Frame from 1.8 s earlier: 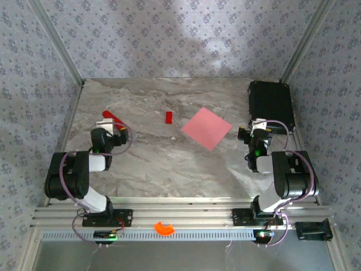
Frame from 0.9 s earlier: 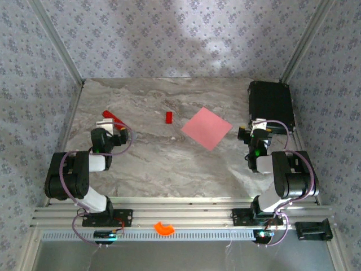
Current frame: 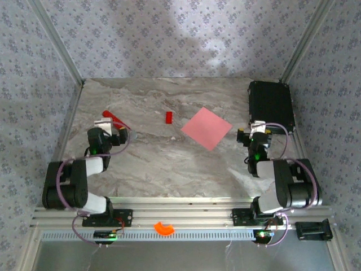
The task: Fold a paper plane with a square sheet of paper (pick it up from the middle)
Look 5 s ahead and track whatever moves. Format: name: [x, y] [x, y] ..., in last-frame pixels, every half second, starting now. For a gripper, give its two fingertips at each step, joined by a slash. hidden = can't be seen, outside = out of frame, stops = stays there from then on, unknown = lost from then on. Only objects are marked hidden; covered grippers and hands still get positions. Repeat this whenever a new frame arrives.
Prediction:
pink square paper sheet: [206, 129] [206, 129] [206, 129] [206, 129] [205, 133] [201, 155] [186, 159] [184, 160] [179, 161] stops
robot's left gripper: [103, 129]/[122, 128] [92, 124]/[113, 120] [95, 136]/[111, 125] [105, 148]/[120, 136] [112, 154]/[126, 143] [117, 153]/[129, 141] [122, 154]/[132, 142] [133, 157]/[144, 146] [147, 155]/[162, 149] [169, 153]/[188, 152] [169, 159]/[189, 158]
robot's right gripper: [244, 129]/[264, 131] [247, 122]/[266, 129] [221, 125]/[235, 133] [200, 125]/[215, 133] [194, 134]/[210, 141] [192, 161]/[208, 162] [180, 167]/[196, 164] [184, 160]/[199, 161] [194, 154]/[209, 158] [220, 152]/[234, 161] [223, 159]/[236, 169]

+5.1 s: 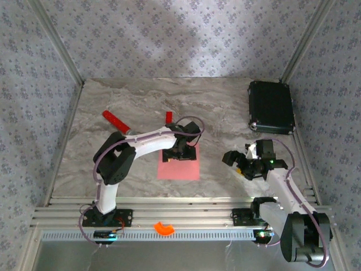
pink square paper sheet: [179, 161] [179, 161] [180, 161] [184, 162] [186, 160] [187, 157] [188, 155] [186, 158] [182, 159] stops
robot's left gripper: [170, 160]/[189, 158] [170, 161]/[188, 160] [174, 160]/[185, 160] [179, 160]/[186, 160] [181, 156]/[188, 155] [191, 150]/[197, 147] [184, 156]/[189, 153] [177, 161]/[186, 157] [167, 160]/[179, 157] stops
robot's right gripper: [223, 160]/[236, 170] [221, 164]/[235, 174] [224, 165]/[237, 174] [225, 171]/[237, 182] [224, 169]/[235, 182] [219, 166]/[231, 178] [215, 161]/[226, 171] [210, 165]/[222, 173] [205, 162]/[213, 167] [195, 161]/[197, 162] [187, 161]/[188, 161]

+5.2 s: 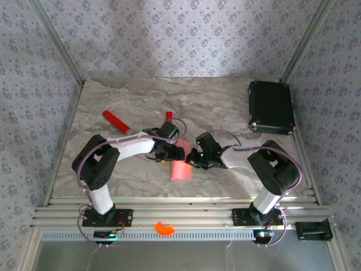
pink square paper sheet: [181, 160] [183, 165] [184, 167] stops
robot's left gripper: [167, 160]/[181, 159] [171, 160]/[181, 158] [173, 165]/[181, 163] [172, 167]/[179, 166] [172, 167]/[179, 166] [172, 167]/[180, 166] stops
robot's right gripper: [186, 162]/[187, 162] [190, 170]/[190, 170] [189, 170]/[190, 170] [193, 161]/[196, 164] [214, 163]/[218, 166] [214, 165]/[219, 169] [212, 167]/[217, 170] stops

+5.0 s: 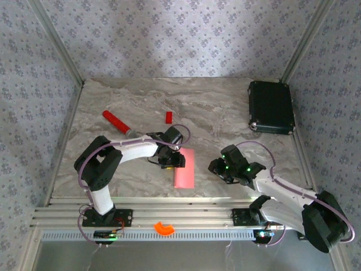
pink square paper sheet: [184, 168] [184, 168] [184, 168] [184, 168] [184, 168] [185, 168] [189, 168] [194, 167] stops
robot's left gripper: [172, 168]/[181, 168] [172, 168]/[181, 168] [172, 168]/[181, 168] [172, 168]/[181, 168] [172, 168]/[181, 168] [172, 168]/[181, 168] [173, 165]/[182, 165] [182, 154]/[182, 154] [190, 162]/[190, 162] [191, 165]/[191, 165] [184, 165]/[184, 165]
robot's right gripper: [210, 168]/[216, 171] [204, 168]/[208, 170] [197, 166]/[197, 166] [191, 164]/[192, 165] [188, 165]/[188, 165] [188, 167]/[189, 167] [194, 167]/[194, 167] [198, 166]/[198, 166] stops

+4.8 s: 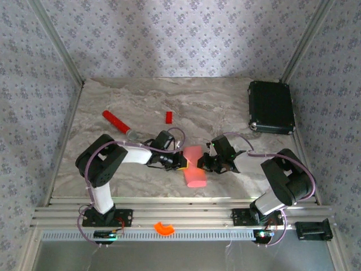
robot's left gripper: [187, 166]/[187, 166] [188, 158]/[188, 158] [187, 161]/[187, 161] [186, 156]/[186, 156] [184, 158]/[184, 158] [189, 153]/[189, 153] [183, 149]/[183, 149] [178, 141]/[178, 141] [187, 161]/[187, 161] [187, 170]/[187, 170] [183, 170]/[183, 170]

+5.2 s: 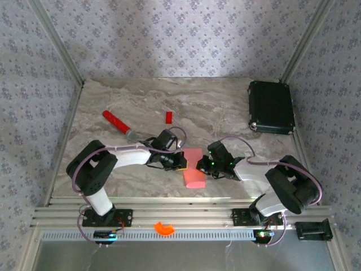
robot's left gripper: [186, 167]/[186, 167] [186, 173]/[186, 173] [182, 174]/[182, 174] [186, 172]/[186, 172] [185, 174]/[185, 174] [185, 172]/[185, 172] [189, 176]/[189, 176] [183, 177]/[183, 177] [191, 174]/[191, 174] [187, 180]/[187, 180] [183, 180]/[183, 180]

